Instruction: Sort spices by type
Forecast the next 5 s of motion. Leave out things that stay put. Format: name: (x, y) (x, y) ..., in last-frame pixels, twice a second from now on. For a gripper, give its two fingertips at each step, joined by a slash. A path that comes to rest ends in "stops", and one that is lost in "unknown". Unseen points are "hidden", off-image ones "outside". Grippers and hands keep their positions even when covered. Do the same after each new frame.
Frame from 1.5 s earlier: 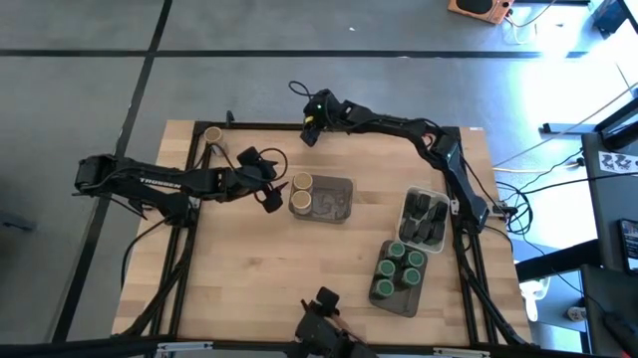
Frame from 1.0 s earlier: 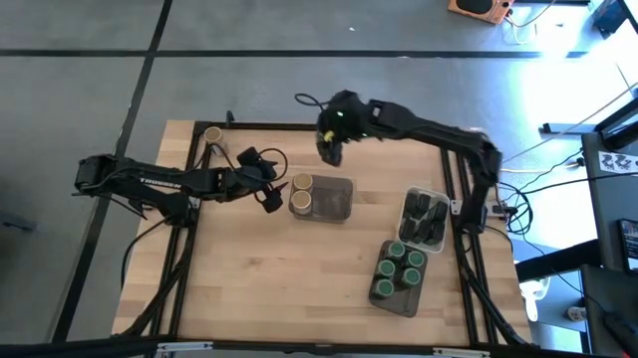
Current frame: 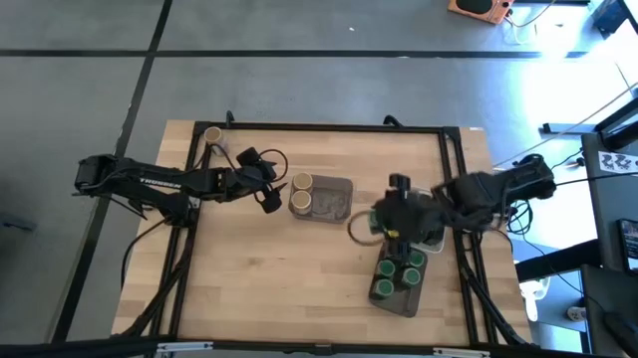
spice jar with green lid: (376, 223) (388, 255) (399, 287) (400, 294) (399, 295) (400, 296) (401, 295) (401, 295) (400, 297) stops
robot's left gripper: (276, 164)/(286, 183) (274, 161)/(285, 178) (274, 161)/(286, 178) (274, 161)/(286, 178) (273, 157)/(285, 174) (264, 155)/(277, 172) stops
robot's right gripper: (371, 224)/(372, 207) (393, 287)/(392, 270) (396, 298)/(397, 282) (400, 301)/(403, 281) (393, 282)/(397, 257) (410, 303)/(414, 281) (417, 312)/(423, 292) (413, 313)/(418, 293) (413, 313)/(419, 292) (405, 321)/(408, 300) (393, 308)/(392, 285)

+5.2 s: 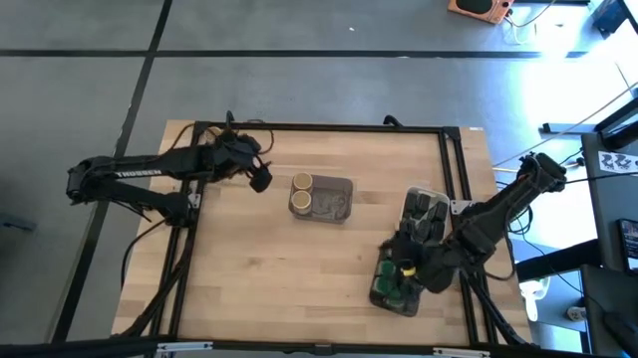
spice jar with tan lid: (215, 140) (216, 141) (217, 142) (217, 142) (221, 144) (240, 149) (248, 151) (246, 148) (247, 149) (250, 154) hidden
robot's left gripper: (258, 147)/(272, 163) (217, 129)/(237, 138) (207, 127)/(227, 133) (205, 131)/(223, 139) (210, 134)/(227, 143) (231, 143)/(248, 154) (240, 138)/(255, 152) (238, 135)/(252, 148) (242, 141)/(256, 153) (252, 146)/(262, 158) (285, 136)/(294, 151)
robot's right gripper: (379, 280)/(379, 254) (368, 219)/(376, 198) (370, 208)/(379, 188) stops

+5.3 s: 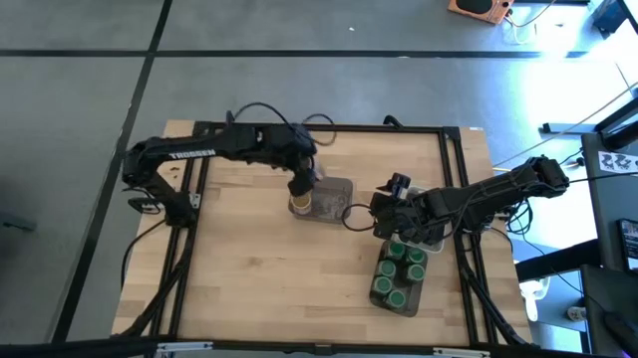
spice jar with tan lid: (312, 168) (322, 184) (322, 186) stops
robot's left gripper: (307, 154)/(313, 171) (323, 173)/(326, 190) (323, 182)/(325, 198) (322, 180)/(325, 199) (315, 168)/(317, 189) (283, 175)/(285, 188) (265, 187)/(266, 191) (257, 189)/(257, 189) (256, 193)/(256, 194) (251, 198)/(251, 198) (251, 198)/(251, 199)
robot's right gripper: (369, 210)/(377, 189) (368, 211)/(376, 189) (368, 212)/(375, 191) (368, 212)/(375, 191) (363, 215)/(370, 193) (362, 214)/(367, 192) (363, 202)/(363, 195) (390, 197)/(390, 196) (405, 202)/(405, 201) (400, 205)/(400, 205) (400, 202)/(400, 201)

